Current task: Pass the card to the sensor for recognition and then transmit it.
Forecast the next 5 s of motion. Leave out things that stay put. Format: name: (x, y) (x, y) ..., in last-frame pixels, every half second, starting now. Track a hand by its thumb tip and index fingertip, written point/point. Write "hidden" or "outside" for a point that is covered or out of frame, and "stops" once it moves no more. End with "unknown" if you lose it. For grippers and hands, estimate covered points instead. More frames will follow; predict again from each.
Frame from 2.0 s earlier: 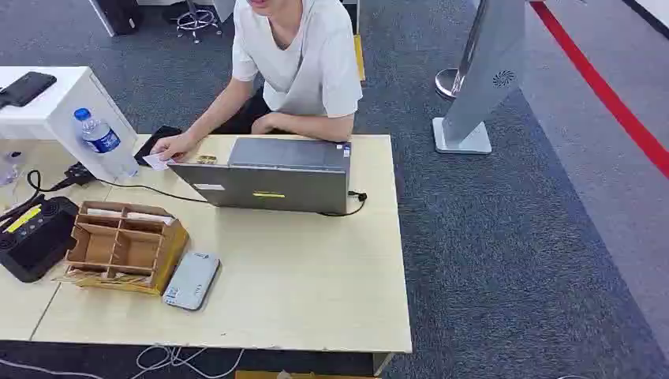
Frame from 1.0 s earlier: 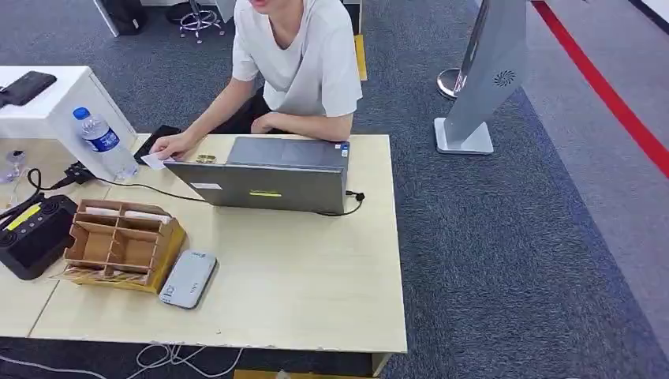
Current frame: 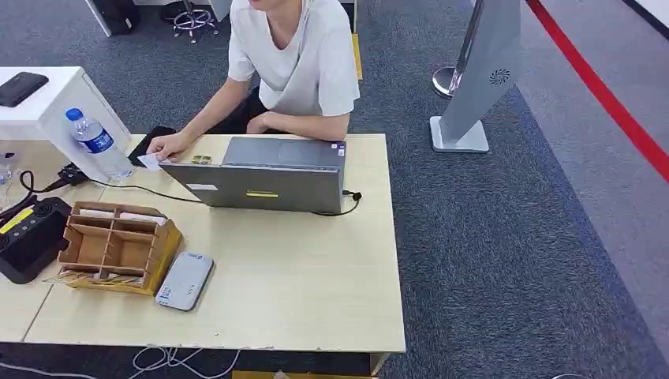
white ID card: (153, 160) (152, 161) (151, 162) (121, 166) (47, 175) (14, 174) (45, 155) (69, 141) (65, 142) stops
robot hand: outside outside outside outside outside outside outside (56, 160)/(45, 93) (56, 158)/(50, 105) (53, 150)/(53, 130) (53, 148)/(55, 137)
human hand on the left: (158, 158)/(147, 153) (157, 158)/(147, 154) (157, 159)/(146, 155) (126, 159)/(116, 159) (48, 160)/(44, 166) (13, 151)/(10, 160) (41, 130)/(34, 132) (61, 114)/(53, 110) (55, 122)/(49, 112) (43, 116)/(40, 120) (148, 49)/(153, 66)

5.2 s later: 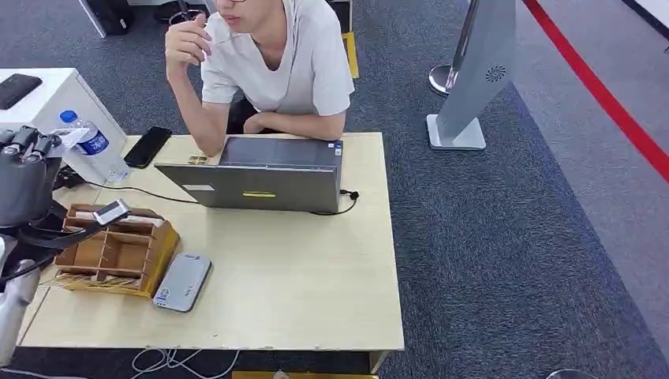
white ID card: (62, 142) (99, 187) (118, 210) (121, 214) (129, 221) (136, 238) (145, 258) (153, 278) (164, 293) (175, 302) (162, 276)
robot hand: (53, 149)/(55, 138) (89, 194)/(94, 185) (106, 217)/(114, 208) (110, 221)/(117, 212) (117, 227)/(124, 218) (126, 242)/(134, 234) (135, 260)/(144, 253) (145, 281)/(154, 273) (157, 297)/(166, 289) (168, 307)/(177, 299) (154, 280)/(163, 272)
human hand on the left: (202, 16)/(210, 38) (220, 24)/(235, 38) (225, 28)/(242, 39) (226, 32)/(250, 42) (226, 35)/(254, 43) (227, 35)/(255, 44) (227, 35)/(256, 45) (227, 35)/(257, 45) (227, 35)/(258, 45) (228, 35)/(259, 45) (226, 30)/(254, 42)

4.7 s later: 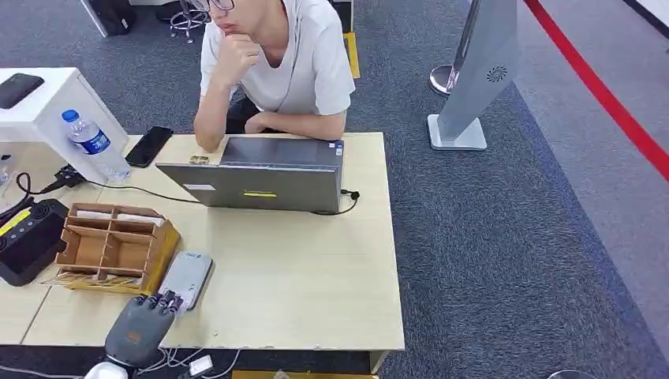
white ID card: (177, 302) (153, 259) (108, 187) (109, 183) (111, 179) (108, 169) (88, 136) (82, 122) (84, 122) (84, 117) (91, 86)
robot hand: (169, 307)/(179, 299) (143, 262)/(153, 253) (101, 193)/(109, 182) (101, 189)/(108, 178) (101, 184)/(107, 174) (98, 174)/(102, 163) (80, 138)/(82, 125) (75, 124)/(76, 110) (76, 124)/(78, 111) (78, 129)/(81, 106) (89, 151)/(93, 85)
human hand on the left: (228, 35)/(259, 45) (225, 27)/(250, 40) (88, 86)/(76, 101) (98, 101)/(87, 123) (107, 117)/(97, 146) (111, 126)/(102, 158) (93, 110)/(86, 126) (86, 107)/(81, 118) (87, 112)/(83, 122) (86, 106)/(81, 116) (87, 73)/(78, 83)

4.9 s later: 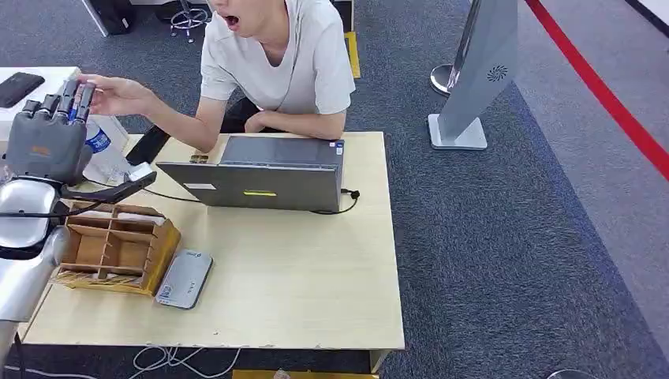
white ID card: (84, 93) (118, 58) (216, 50) (238, 61) (243, 66) (253, 78) (263, 90) (261, 92) (258, 94) (253, 72) (249, 50)
robot hand: (87, 150)/(90, 84) (100, 156)/(103, 91) (134, 168)/(139, 104) (201, 202)/(213, 141) (209, 227)/(214, 169) (212, 252)/(217, 194) (214, 277)/(219, 220) (219, 287)/(227, 229) (224, 296)/(235, 239) (210, 290)/(215, 230) (197, 284)/(194, 222)
human hand on the left: (80, 79)/(75, 90) (115, 51)/(89, 54) (214, 37)/(225, 34) (236, 44)/(253, 46) (241, 49)/(258, 54) (258, 59)/(274, 64) (274, 69)/(291, 74) (272, 72)/(289, 79) (271, 75)/(286, 83) (259, 53)/(274, 58) (247, 30)/(262, 34)

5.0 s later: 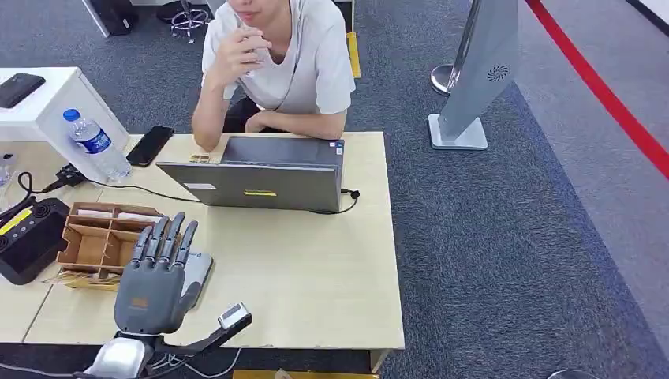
white ID card: (249, 50) (251, 46) (253, 46) (253, 47) (249, 45) (241, 40) (234, 34) (229, 29) stops
robot hand: (197, 284)/(194, 222) (190, 281)/(187, 218) (163, 282)/(154, 220) (144, 285)/(130, 223) (144, 288)/(129, 225) (140, 289)/(123, 226) (128, 291)/(107, 230) (118, 292)/(94, 232) (118, 291)/(93, 232) (118, 290)/(92, 231) (125, 287)/(99, 227)
human hand on the left: (247, 30)/(262, 34) (248, 29)/(262, 31) (247, 31)/(261, 32) (247, 31)/(259, 32) (244, 31)/(256, 32) (238, 29)/(250, 29) (234, 27)/(247, 26) (231, 25)/(243, 24) stops

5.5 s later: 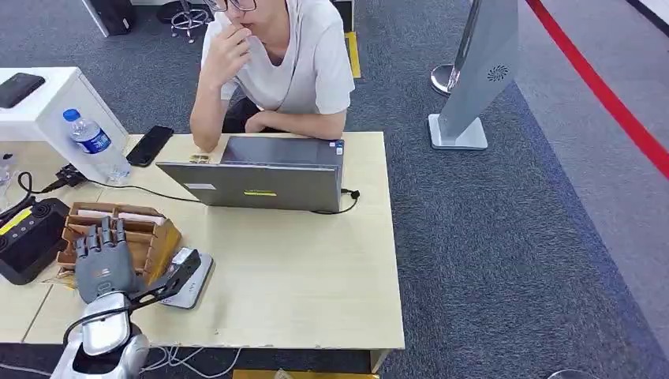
robot hand: (141, 278)/(120, 220) (157, 276)/(140, 217) (177, 271)/(163, 213) (199, 267)/(189, 209) (215, 277)/(208, 217) (227, 296)/(223, 233) (238, 316)/(237, 249) (215, 318)/(205, 250) (144, 316)/(113, 253) (112, 334)/(68, 278) (98, 348)/(48, 296)

